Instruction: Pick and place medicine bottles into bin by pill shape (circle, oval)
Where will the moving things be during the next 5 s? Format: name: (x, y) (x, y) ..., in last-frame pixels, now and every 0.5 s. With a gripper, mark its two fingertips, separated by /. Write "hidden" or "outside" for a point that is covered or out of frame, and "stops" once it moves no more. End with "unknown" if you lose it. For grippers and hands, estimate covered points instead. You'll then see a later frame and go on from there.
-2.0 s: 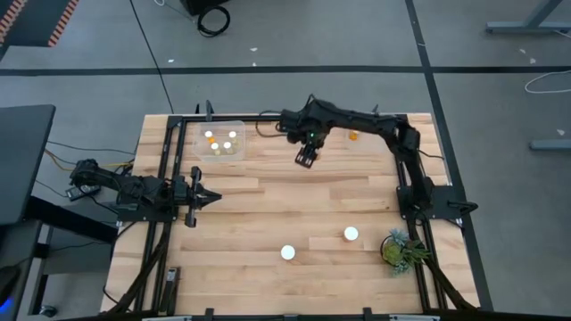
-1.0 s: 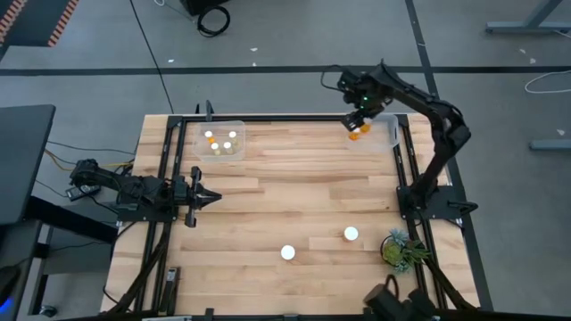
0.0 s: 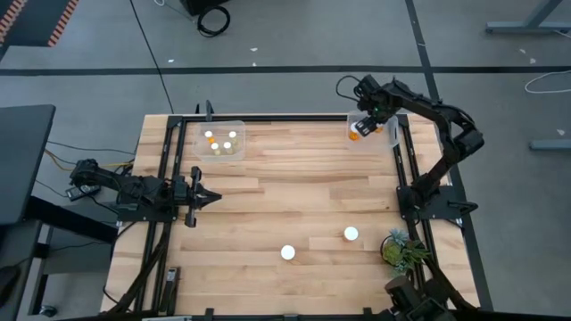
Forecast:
orange pill bottle with white cap: (379, 126) (377, 130) (375, 132) stops
robot's right gripper: (371, 127)/(380, 121) (369, 132)/(379, 127) (367, 133)/(377, 128) (365, 136)/(375, 131) (362, 131)/(374, 125) (363, 122)/(375, 116) (342, 126)/(352, 116) (322, 153)/(328, 140) (320, 197)/(318, 183) (326, 228)/(323, 212) (335, 242)/(333, 225)

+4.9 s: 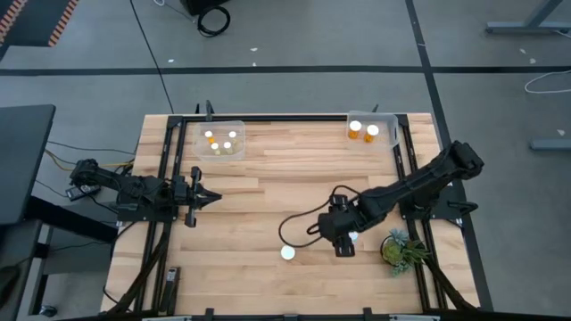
robot's right gripper: (331, 240)/(330, 223) (341, 243)/(340, 227) (348, 244)/(347, 228) (350, 243)/(349, 230) (352, 238)/(352, 225) (358, 228)/(357, 215) (352, 206)/(353, 193) (351, 184)/(353, 172) (356, 163)/(362, 152) (365, 150)/(374, 141) (374, 142)/(384, 135)

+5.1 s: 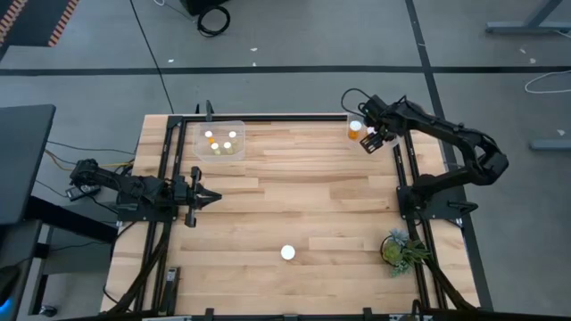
robot's right gripper: (376, 142)/(386, 135) (374, 141)/(384, 135) (372, 137)/(382, 130) (370, 137)/(380, 130) (372, 139)/(382, 133) (371, 139)/(381, 132) (361, 138)/(371, 133) (360, 142)/(370, 136) (362, 142)/(372, 137) (366, 143)/(376, 138) (367, 142)/(378, 137)

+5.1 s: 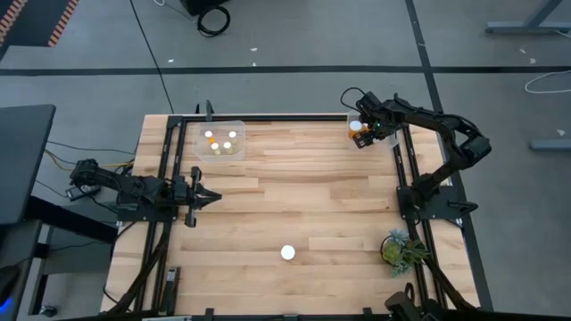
robot's right gripper: (367, 142)/(378, 137) (367, 140)/(378, 134) (370, 140)/(381, 134) (371, 142)/(381, 135) (369, 140)/(381, 132) (368, 140)/(382, 132) (370, 139)/(383, 129) (376, 139)/(390, 129) (369, 137)/(382, 126) (329, 143)/(338, 129) (312, 172)/(316, 156)

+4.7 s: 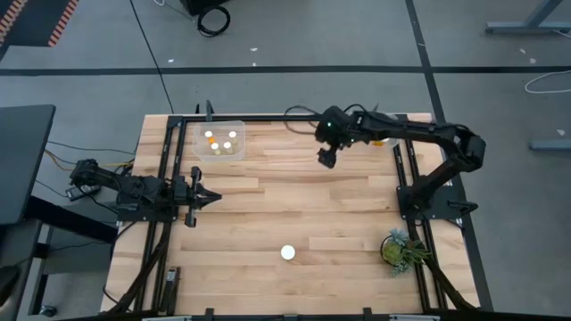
robot's right gripper: (318, 154)/(324, 139) (308, 184)/(311, 168) (302, 207)/(305, 189) (297, 225)/(300, 206) (279, 241)/(280, 222) (275, 261)/(274, 242) (280, 267)/(276, 248) (287, 263)/(284, 245) (289, 260)/(287, 246) (296, 249)/(294, 235) (306, 225)/(305, 212)

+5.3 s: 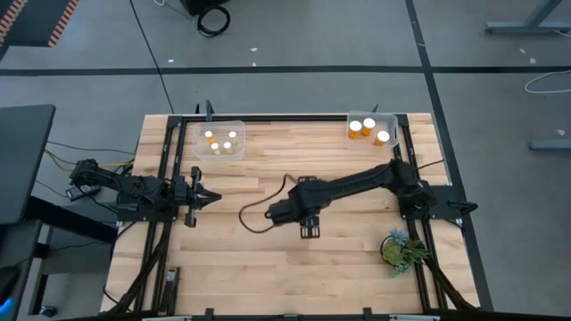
orange pill bottle with white cap: hidden hidden hidden hidden hidden (356, 129) (361, 129) (365, 130) (367, 133) (368, 137) (368, 139)
robot's right gripper: (310, 216)/(309, 202) (318, 186)/(321, 171) (324, 173)/(329, 159) (329, 156)/(334, 143) (332, 140)/(340, 129) (337, 129)/(347, 120) (352, 128)/(362, 121) (359, 130)/(369, 123) (361, 135)/(371, 128) (361, 138)/(371, 131) (360, 144)/(370, 138)

